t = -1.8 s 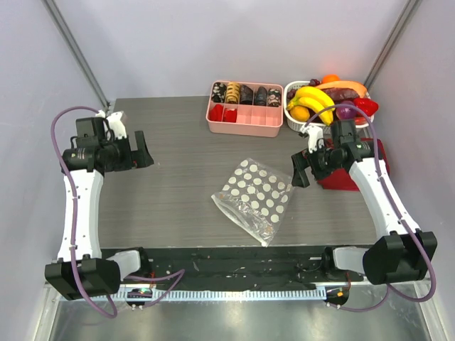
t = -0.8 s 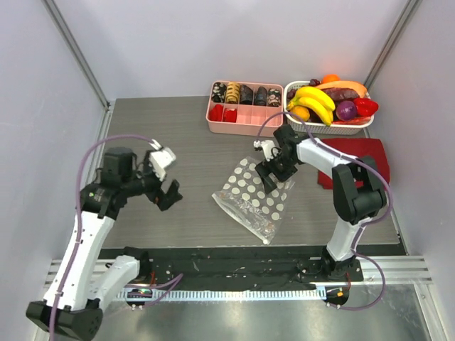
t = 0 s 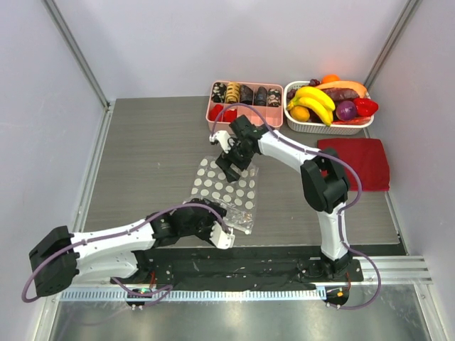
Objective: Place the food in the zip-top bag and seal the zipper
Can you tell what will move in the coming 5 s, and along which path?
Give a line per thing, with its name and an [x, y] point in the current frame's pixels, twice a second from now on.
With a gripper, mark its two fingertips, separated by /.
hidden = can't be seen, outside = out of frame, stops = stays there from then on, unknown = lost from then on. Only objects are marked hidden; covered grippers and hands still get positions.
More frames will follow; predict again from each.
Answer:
clear polka-dot zip-top bag: [225, 193] [209, 178] [197, 165] [215, 165] [224, 164] [223, 160] [223, 157] [224, 159] [228, 163] [234, 168] [233, 168]
robot's left gripper: [219, 206]/[214, 224] [225, 199]/[225, 199] [198, 159]/[198, 159] [218, 156]/[218, 156] [227, 153]/[227, 153] [222, 152]/[222, 152] [213, 152]/[213, 152] [193, 155]/[194, 155] [195, 146]/[203, 146] [200, 149]/[216, 150] [216, 157]/[224, 159]
robot's right gripper: [230, 181]/[239, 166] [240, 152]/[255, 142] [284, 113]/[300, 112] [252, 140]/[264, 141] [237, 148]/[247, 148] [236, 153]/[245, 151] [234, 157]/[234, 157] [249, 158]/[249, 158] [244, 163]/[244, 163] stops

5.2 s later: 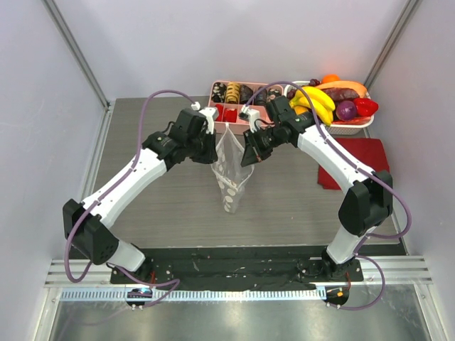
yellow banana bunch: [313, 104] [313, 104] [313, 104] [313, 104] [313, 104] [313, 104] [313, 104] [312, 104] [313, 98] [315, 78] [269, 100]
robot's right gripper: [242, 165]/[242, 165] [267, 117]/[284, 104] [303, 105]/[319, 84] [307, 97]/[322, 81] [309, 95]/[325, 85] [310, 95]/[324, 87] [308, 98]/[322, 90] [313, 96]/[320, 92] [315, 94]/[322, 90] [318, 73]/[326, 70] [294, 75]/[299, 76]

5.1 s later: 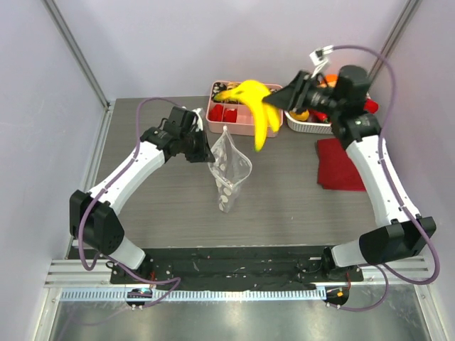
clear polka-dot zip-top bag: [229, 169] [228, 166] [230, 170] [235, 180] [242, 184] [239, 180] [217, 188] [237, 187] [239, 184] [223, 181] [220, 177]
yellow banana bunch: [255, 109] [245, 149] [251, 165] [257, 169] [260, 168] [253, 166] [231, 189] [232, 202] [234, 198] [217, 196] [216, 193]
robot's left gripper: [214, 160]/[214, 160] [212, 158]/[212, 158] [215, 156]/[215, 156] [228, 161]/[228, 161] [238, 168]/[238, 168] [239, 171]/[239, 171] [236, 170]/[236, 170] [234, 171]/[234, 171] [231, 170]/[231, 170] [216, 166]/[216, 166] [215, 161]/[215, 161]
robot's right gripper: [266, 98]/[271, 99] [250, 139]/[257, 141] [247, 154]/[257, 149] [249, 168]/[250, 156] [253, 189]/[246, 182] [248, 180]/[236, 174] [251, 181]/[244, 158] [279, 163]/[302, 150] [265, 173]/[265, 173] [255, 144]/[273, 137] [329, 101]/[351, 106]

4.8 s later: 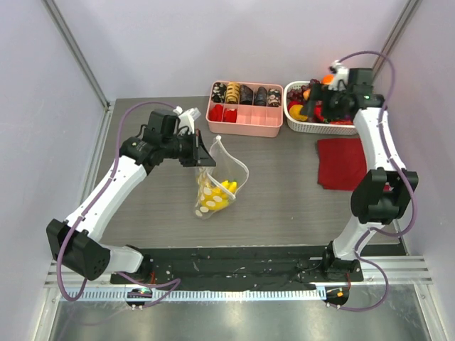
clear polka-dot zip-top bag: [220, 178] [220, 174] [220, 174] [220, 174] [221, 175] [221, 175] [227, 173] [236, 171] [232, 171] stops
yellow banana bunch: [216, 195] [217, 190] [218, 190] [218, 190] [218, 190] [217, 190] [223, 187] [233, 185] [229, 184] [228, 189] [229, 192]
purple onion: hidden [346, 110] [346, 110] [345, 110] [344, 111] [344, 102] [309, 102] [246, 137] [234, 159] [230, 168] [228, 174]
robot's left gripper: [215, 163]/[215, 163] [215, 157]/[215, 157] [215, 157]/[216, 157] [216, 157]/[216, 157] [216, 157]/[216, 157] [216, 158]/[216, 158] [218, 157]/[218, 157] [224, 152]/[224, 152] stops
robot's right gripper: [299, 113]/[320, 115] [343, 98]/[365, 104] [339, 105]/[361, 109] [335, 108]/[356, 112] [334, 108]/[351, 111] [335, 104]/[353, 107] [306, 78]/[321, 79] [238, 139]/[249, 129] [226, 163]/[236, 150] [225, 158]/[241, 144] [239, 155]/[256, 143]

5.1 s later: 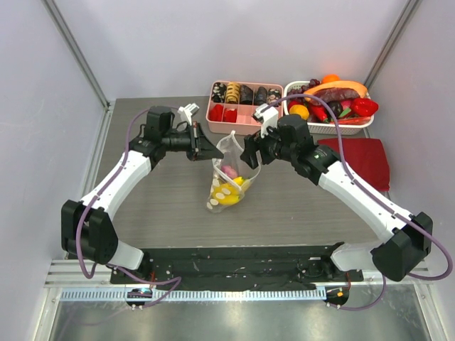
purple onion: [227, 174] [223, 178] [222, 179] [224, 175] [226, 173] [224, 171] [220, 171] stops
yellow-orange citrus fruit: [299, 113] [299, 113] [299, 113] [299, 113] [299, 113] hidden [299, 113] [299, 113] [299, 113] [299, 111] [297, 102]
robot's left gripper: [223, 155]/[223, 155] [219, 162]/[219, 162] [200, 161]/[209, 159] [206, 166]/[213, 166] [208, 168]/[213, 167] [212, 165]/[212, 165] stops
robot's right gripper: [241, 157]/[257, 146] [244, 165]/[248, 161] [242, 162]/[242, 162] [238, 158]/[238, 158] [237, 157]/[237, 157] [237, 153]/[240, 151] [284, 112]/[302, 111] [291, 114]/[310, 116] [291, 111]/[309, 112] [293, 112]/[307, 113] [293, 102]/[307, 103]

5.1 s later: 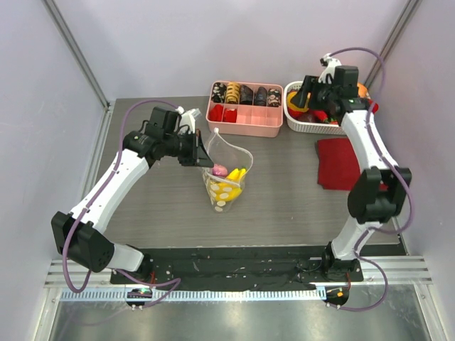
clear polka-dot zip-top bag: [227, 170] [227, 170] [226, 173] [223, 176] stops
yellow banana bunch: [227, 186] [227, 187] [227, 190] [223, 193] [223, 194] stops
purple onion: [218, 173] [219, 173] [220, 175] [211, 178] [208, 178] stops
yellow-orange citrus fruit: [297, 102] [240, 147] [224, 164] [223, 172] [223, 173] stops
robot's right gripper: [292, 101]/[306, 102] [239, 148]/[250, 136] [221, 168]/[232, 157] [240, 141]/[259, 130] [353, 104]/[373, 111] [363, 105]/[385, 110] [353, 112]/[375, 101] [351, 109]/[369, 92] [352, 114]/[369, 97] [355, 110]/[367, 98] [356, 104]/[367, 93]

